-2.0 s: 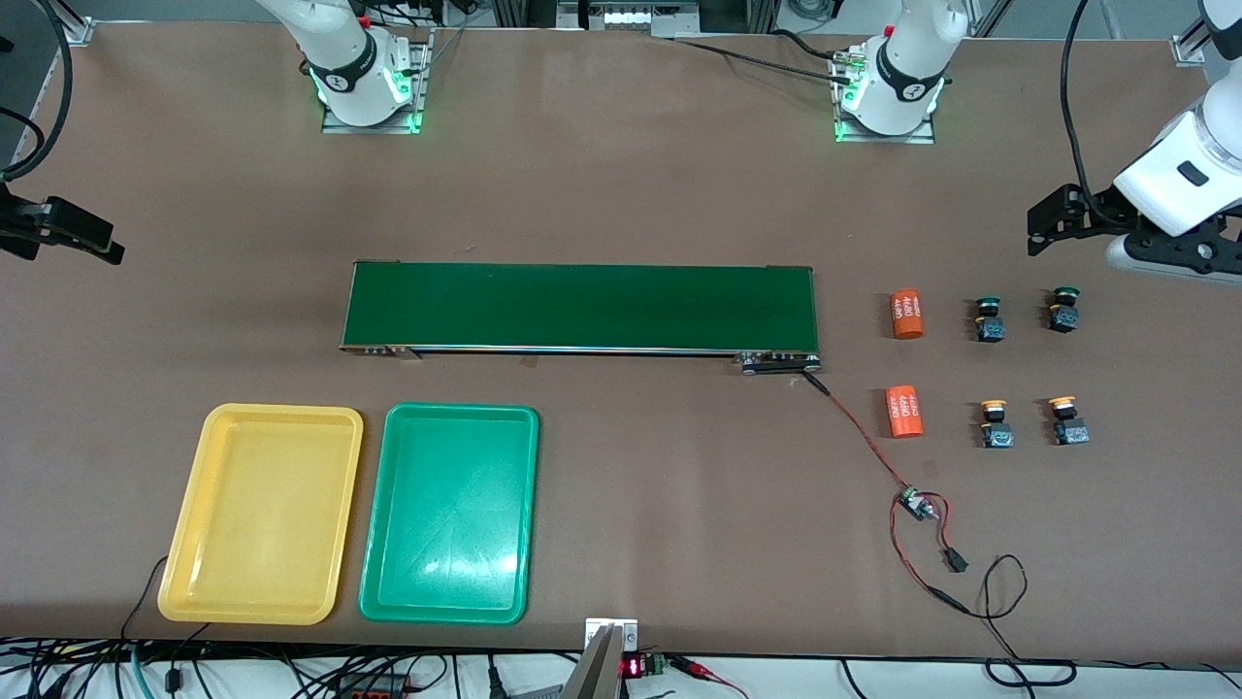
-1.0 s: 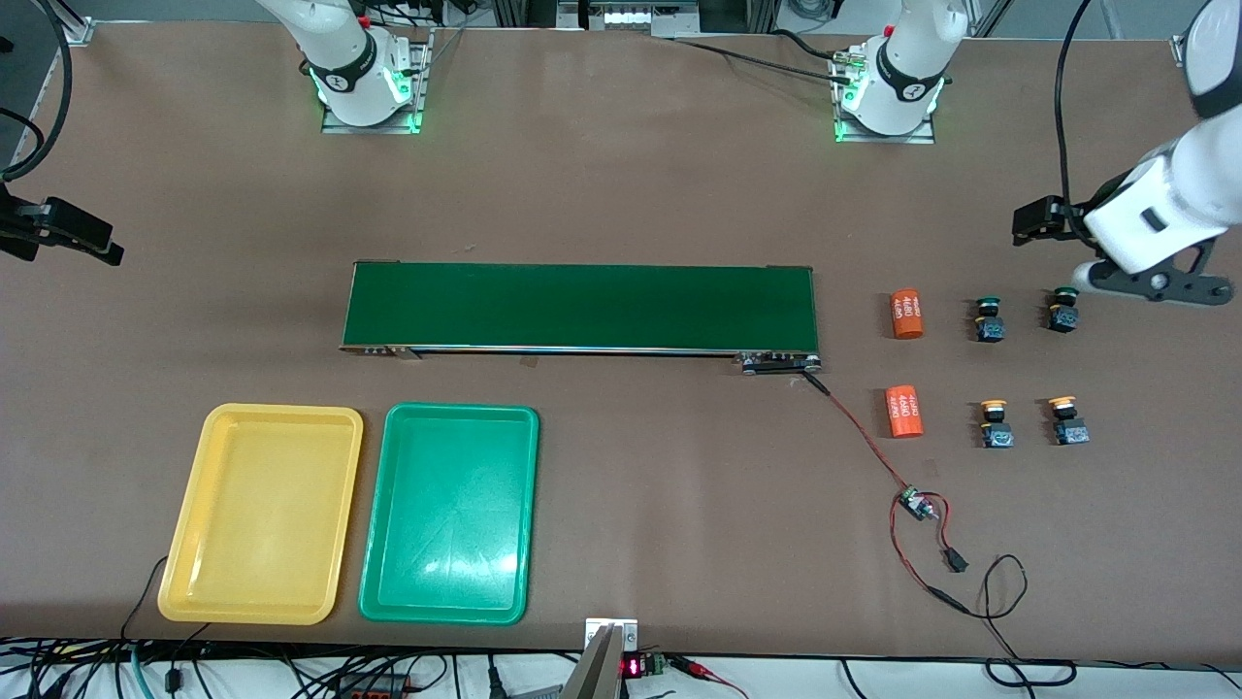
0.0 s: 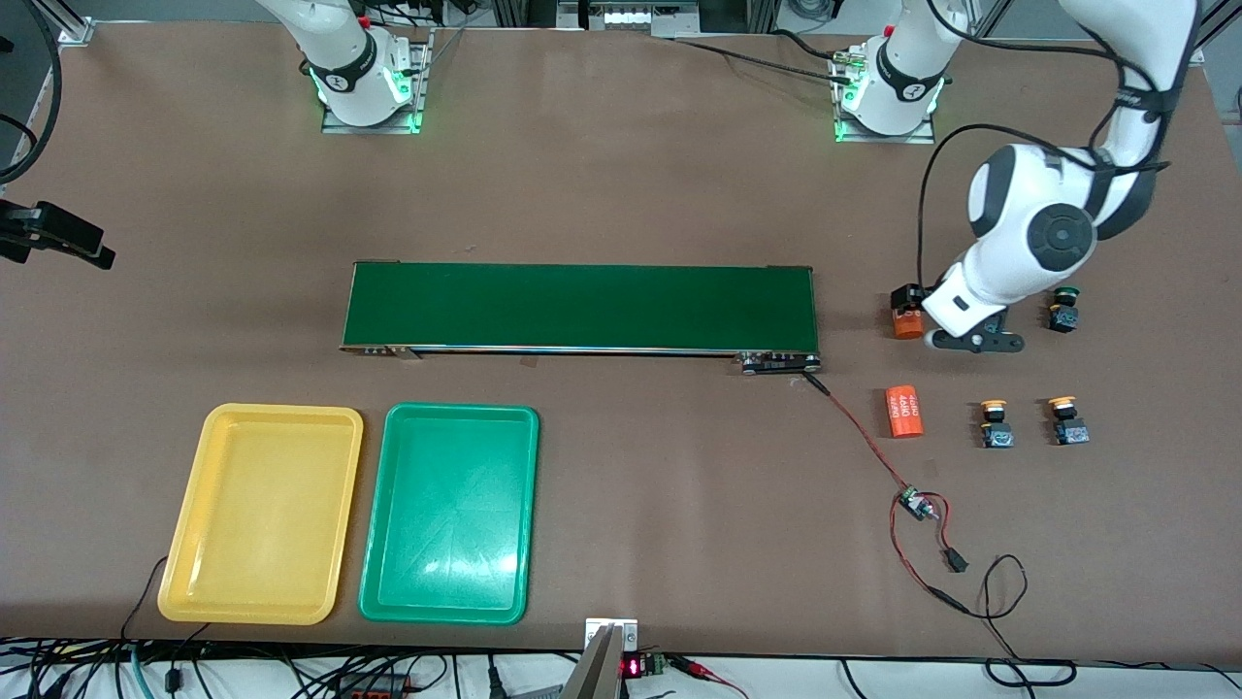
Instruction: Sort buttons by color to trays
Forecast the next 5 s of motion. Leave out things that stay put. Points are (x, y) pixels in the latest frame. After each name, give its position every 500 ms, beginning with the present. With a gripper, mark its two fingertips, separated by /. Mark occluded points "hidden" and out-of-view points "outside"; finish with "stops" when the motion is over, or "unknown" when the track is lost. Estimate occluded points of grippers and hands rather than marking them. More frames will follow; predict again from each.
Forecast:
orange cylinder: (906, 313) (906, 312) (874, 307) (842, 302) (809, 298) (769, 310) (753, 314) (747, 313) (736, 313) (726, 313) (714, 313)
robot's left gripper: (900, 311)/(954, 313) (881, 318)/(929, 321) (883, 321)/(909, 323) (882, 300)/(908, 311) (793, 284)/(809, 307) (763, 304)/(768, 330) (764, 297)/(768, 341) (838, 303)/(869, 353) (942, 335)/(1000, 372) (1003, 381)/(1067, 398) (994, 374)/(1050, 377)

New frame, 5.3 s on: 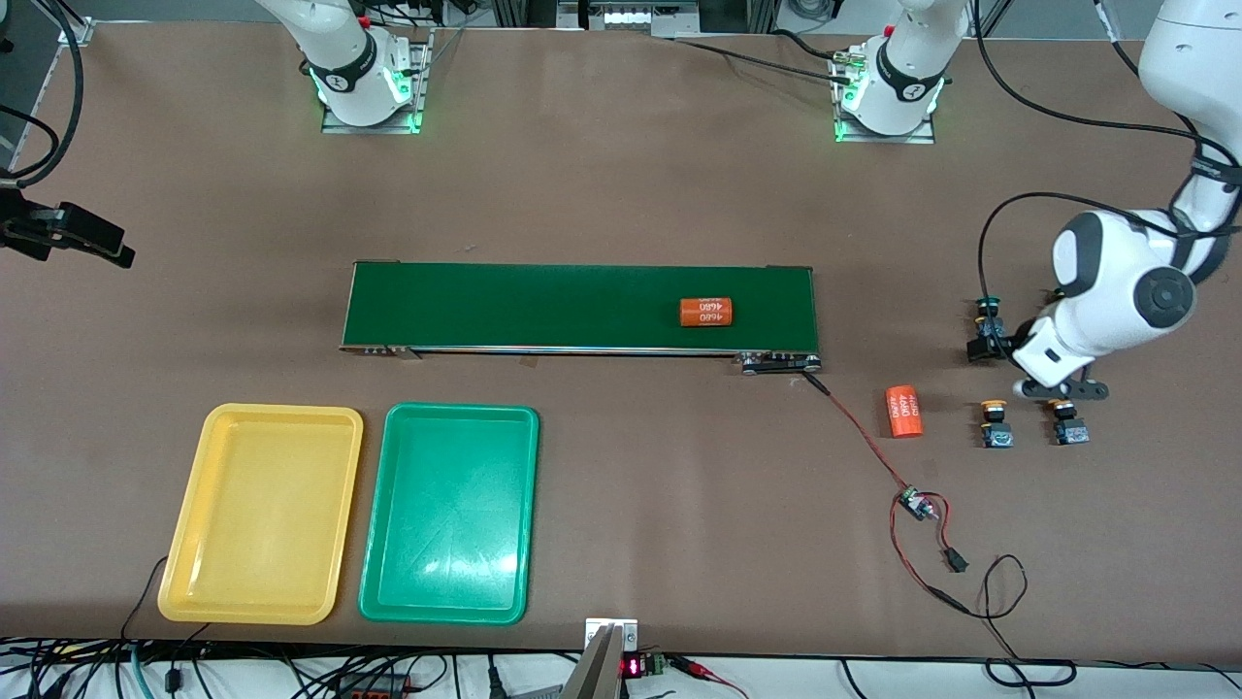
orange cylinder: (706, 313) (695, 313) (684, 311) (674, 311) (662, 311) (651, 311) (640, 310) (628, 309) (618, 309) (607, 309) (597, 309)
green push button: (988, 318) (988, 318) (986, 318) (986, 327) (910, 315) (800, 302) (747, 301) (741, 305) (731, 305) (721, 305) (711, 305)
robot's left gripper: (971, 357)/(1021, 358) (956, 317)/(1003, 319) (970, 321)/(999, 322) (979, 332)/(1001, 332) (901, 317)/(924, 320) (762, 303)/(784, 304) (741, 305)/(768, 304) (756, 312)/(810, 306) (897, 339)/(954, 321) (1001, 337)/(1057, 324) (1062, 328)/(1117, 330)

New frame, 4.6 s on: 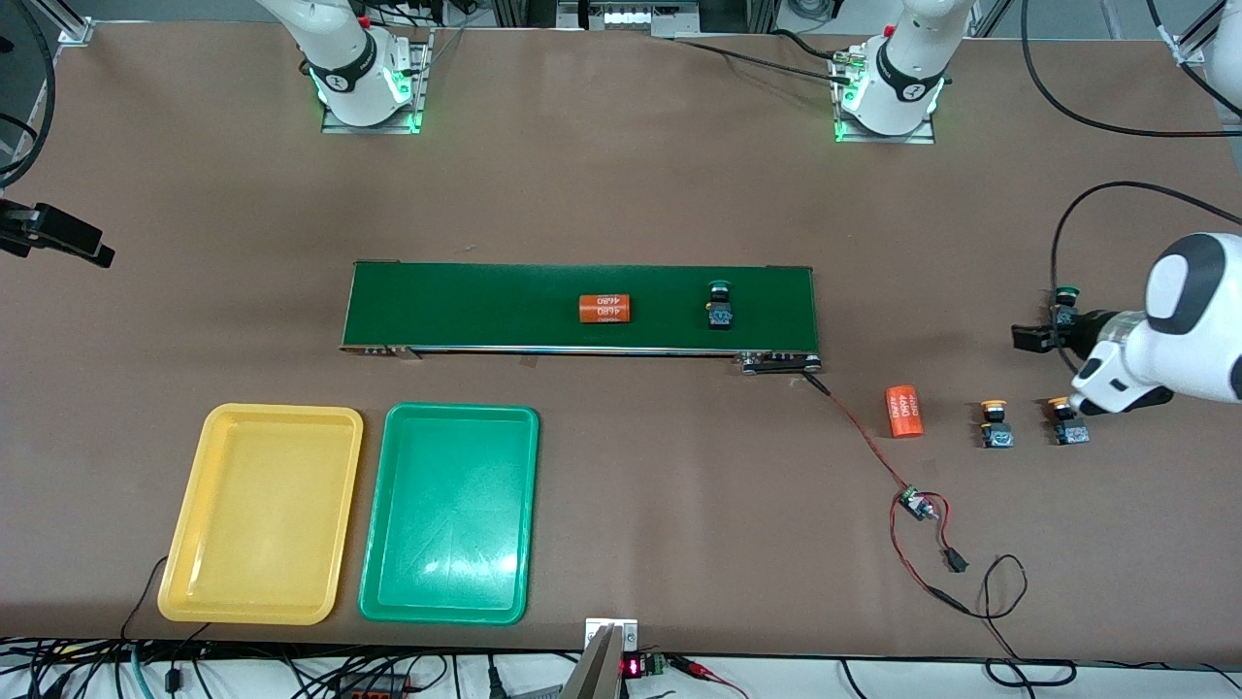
orange cylinder: (603, 309) (595, 309) (583, 309) (572, 308) (561, 307) (550, 307) (540, 307) (529, 307) (518, 307) (507, 307) (496, 307)
green push button: (718, 305) (709, 305) (698, 303) (687, 303) (677, 303) (666, 303) (656, 303) (645, 303) (634, 303) (622, 303) (612, 303)
green push button: (1063, 309) (1063, 309) (1063, 309) (1044, 317) (1023, 326) (940, 322) (845, 312) (789, 308) (739, 305) (730, 303) (719, 303)
robot's left gripper: (1018, 330)/(1072, 321) (1062, 329)/(1115, 335) (1042, 318)/(1085, 327) (1047, 309)/(1067, 314) (1039, 319)/(1060, 326) (920, 334)/(942, 342) (777, 313)/(800, 318) (740, 311)/(762, 313) (729, 319)/(776, 318) (827, 363)/(885, 354) (869, 394)/(925, 389)
robot's right gripper: (32, 250)/(107, 260) (32, 250)/(108, 260) (32, 250)/(108, 260) (32, 250)/(108, 260) (32, 250)/(108, 260) (33, 252)/(108, 263) (30, 264)/(106, 275) (32, 266)/(107, 276) (64, 289)/(136, 299) (189, 334)/(257, 334) (327, 343)/(389, 333)

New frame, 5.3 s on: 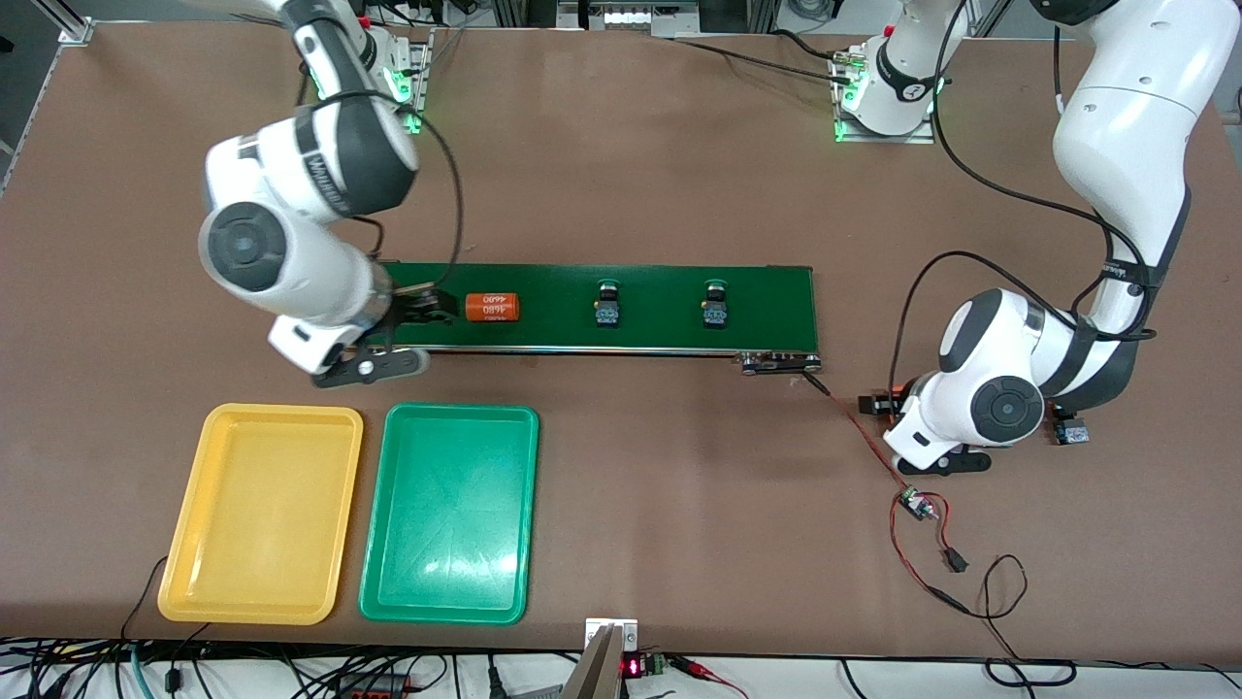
orange cylinder: (491, 307) hidden hidden hidden (448, 307) (436, 307) hidden hidden hidden (391, 307) hidden
orange cylinder: (904, 412) (904, 412) (901, 400) (895, 380) (886, 370) (873, 379) hidden hidden hidden hidden (721, 302)
green push button: (607, 303) (596, 303) hidden hidden hidden hidden hidden (413, 447) (425, 458) (439, 472) (439, 472)
green push button: (714, 303) (703, 303) (693, 303) (683, 303) (673, 303) (661, 303) (650, 303) (640, 303) (628, 303) (617, 303) (604, 303)
robot's left gripper: (873, 402)/(928, 399) (885, 422)/(937, 420) (886, 412)/(913, 411) (865, 382)/(895, 387) (864, 371)/(887, 391) (866, 368)/(879, 395) (826, 346)/(827, 375) (780, 308)/(778, 336) (746, 287)/(747, 319) (762, 290)/(768, 343) (859, 337)/(894, 384)
robot's right gripper: (383, 331)/(444, 320) (464, 302)/(523, 297) (525, 299)/(581, 300) (542, 303)/(596, 303) (545, 311)/(574, 312) (533, 335)/(556, 340) (467, 380)/(491, 387) (402, 446)/(427, 448) (424, 471)/(449, 471) (423, 481)/(449, 481) (403, 465)/(461, 464)

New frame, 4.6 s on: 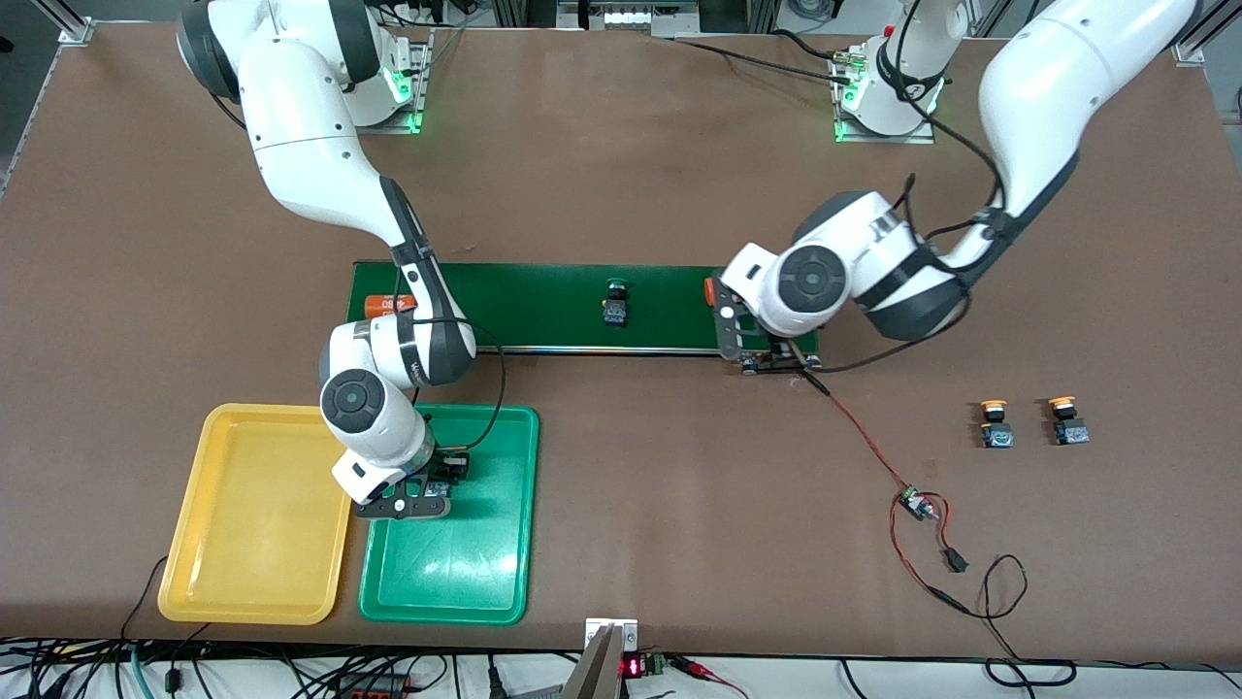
orange cylinder: (390, 307) hidden hidden (356, 314) (341, 318) (325, 346) (312, 368) stops
orange cylinder: (730, 295) (720, 303) (711, 309) (700, 311) (688, 311) (676, 311) (665, 311) (654, 311) (642, 311) (630, 310) (619, 309)
green push button: (615, 303) (602, 303) (590, 303) (578, 303) (567, 303) hidden hidden (504, 362) (485, 421) (491, 456) (485, 470)
yellow push button: (996, 423) (996, 423) (996, 423) (996, 423) (996, 423) (996, 423) (994, 423) (989, 417) (939, 381) (831, 328) (765, 305)
robot's left gripper: (768, 293)/(776, 347) (870, 342)/(909, 389) (950, 373)/(1008, 402) (980, 390)/(1042, 402) (972, 439)/(1023, 433) (973, 433)/(1025, 433) (963, 427)/(1012, 429) (979, 431)/(1001, 433) (936, 382)/(958, 387) (806, 332)/(829, 335) (739, 312)/(761, 312)
robot's right gripper: (421, 480)/(450, 480) (404, 459)/(461, 458) (452, 375)/(510, 375) (512, 298)/(569, 301) (528, 292)/(582, 296) (530, 302)/(576, 306) (536, 313)/(560, 316) (490, 371)/(515, 377) (464, 437)/(489, 438) (482, 472)/(506, 470) (470, 481)/(502, 478)

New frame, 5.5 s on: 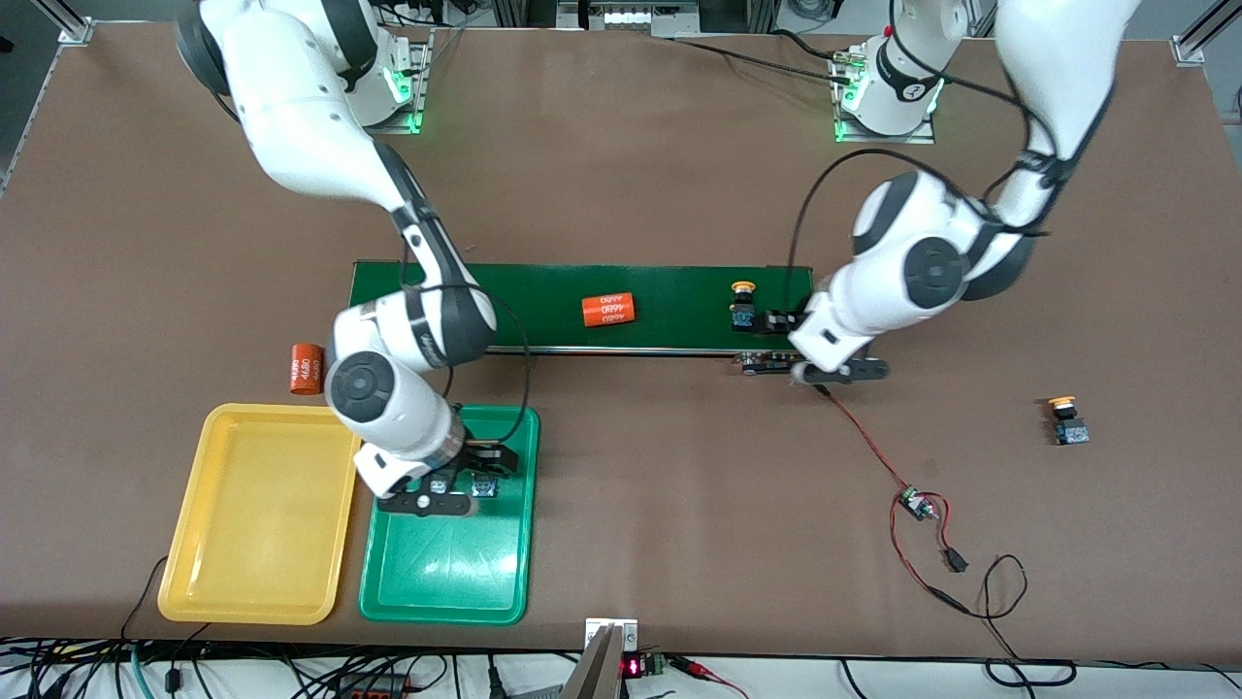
orange cylinder: (607, 309) (596, 309) (585, 309) (573, 309) (561, 309) (551, 309) (540, 309) (529, 309) (518, 309) (505, 309) (499, 309)
yellow push button: (743, 305) (732, 305) (720, 305) (709, 305) (697, 305) (687, 305) (676, 305) (665, 305) (653, 305) (642, 305) (637, 305)
yellow push button: (1067, 419) (1067, 419) (1067, 419) (1067, 419) (1066, 419) (1065, 419) (993, 394) (906, 363) (818, 332) (762, 317) (747, 311)
robot's left gripper: (762, 333)/(811, 330) (902, 370)/(959, 365) (1005, 401)/(1064, 395) (1052, 424)/(1112, 424) (1048, 433)/(1103, 430) (1048, 437)/(1078, 435) (1042, 422)/(1066, 422) (931, 378)/(955, 383) (803, 344)/(826, 348) (742, 329)/(763, 330) (732, 333)/(773, 335)
robot's right gripper: (444, 470)/(500, 472) (332, 444)/(396, 455) (297, 437)/(361, 451) (278, 416)/(343, 430) (266, 396)/(328, 411) (273, 377)/(333, 391) (289, 370)/(349, 381) (342, 358)/(404, 363) (354, 347)/(416, 350) (375, 339)/(436, 341) (412, 325)/(473, 325)

